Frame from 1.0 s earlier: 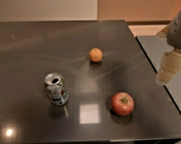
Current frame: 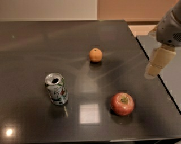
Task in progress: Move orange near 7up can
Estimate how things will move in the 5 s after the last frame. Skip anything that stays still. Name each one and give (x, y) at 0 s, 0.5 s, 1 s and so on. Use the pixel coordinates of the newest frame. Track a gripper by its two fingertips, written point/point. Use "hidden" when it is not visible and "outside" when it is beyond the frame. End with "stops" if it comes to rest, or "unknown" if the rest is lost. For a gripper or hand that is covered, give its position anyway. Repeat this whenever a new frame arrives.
robot gripper: (149, 77)/(149, 34) (139, 72)/(141, 33) (129, 66)/(133, 31) (122, 61)/(128, 29) (116, 59)/(122, 29) (111, 58)/(117, 31) (105, 60)/(110, 34) (99, 63)/(104, 38) (96, 66)/(100, 41) (95, 63)/(97, 47) (95, 62)/(96, 51)

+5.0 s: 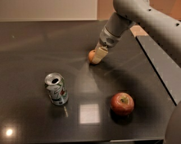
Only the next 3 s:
orange: (95, 57) (94, 59) (90, 66) (85, 72) (81, 76) (78, 79) (76, 81)
robot gripper: (95, 62)/(96, 51) (95, 65)/(94, 53) (91, 72)/(89, 58) (87, 79)/(83, 64) (84, 83)/(79, 68) (81, 86)/(76, 71) (79, 88)/(74, 73)

